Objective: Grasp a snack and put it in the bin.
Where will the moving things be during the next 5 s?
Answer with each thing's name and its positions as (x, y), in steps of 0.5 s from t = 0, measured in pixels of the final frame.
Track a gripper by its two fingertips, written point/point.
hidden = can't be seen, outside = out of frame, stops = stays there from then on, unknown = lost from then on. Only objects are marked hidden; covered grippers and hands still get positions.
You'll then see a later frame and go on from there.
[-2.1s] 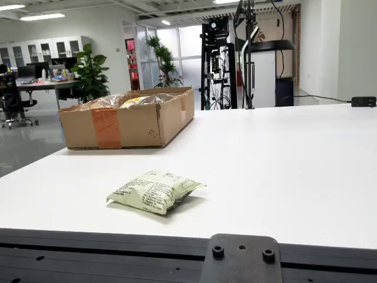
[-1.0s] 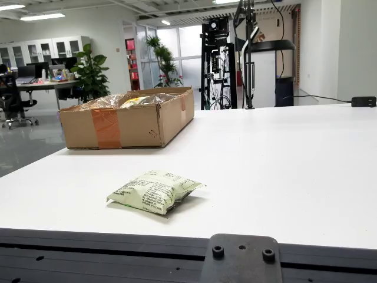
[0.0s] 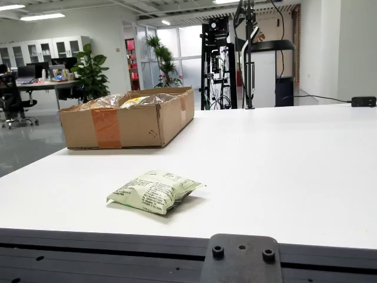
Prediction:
pale green snack bag: (156, 192) (156, 192) (156, 192) (156, 192) (156, 192) (156, 192) (155, 192) (154, 193) (158, 183) (159, 143) (146, 82)
red two-finger gripper: outside outside outside outside (132, 130)/(167, 114) (137, 163)/(171, 144) (140, 186)/(172, 165) (136, 208)/(169, 185) (147, 201)/(168, 182) (155, 158)/(167, 142) (146, 96)/(156, 84)

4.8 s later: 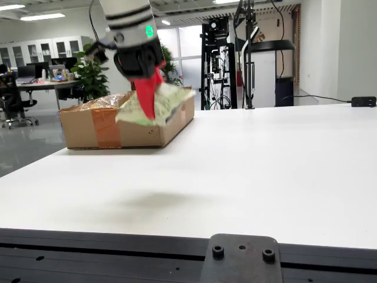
pale green snack bag: (154, 104) (140, 57) (146, 44) (144, 45) (147, 75) (150, 104) stops
red two-finger gripper: (151, 119)/(162, 106) (141, 70)/(150, 59) (146, 56)/(152, 47) (143, 51)/(148, 42) (139, 52)/(144, 41) (134, 54)/(140, 40) (148, 56)/(151, 46) (148, 38)/(152, 30) (148, 19)/(153, 15) outside outside

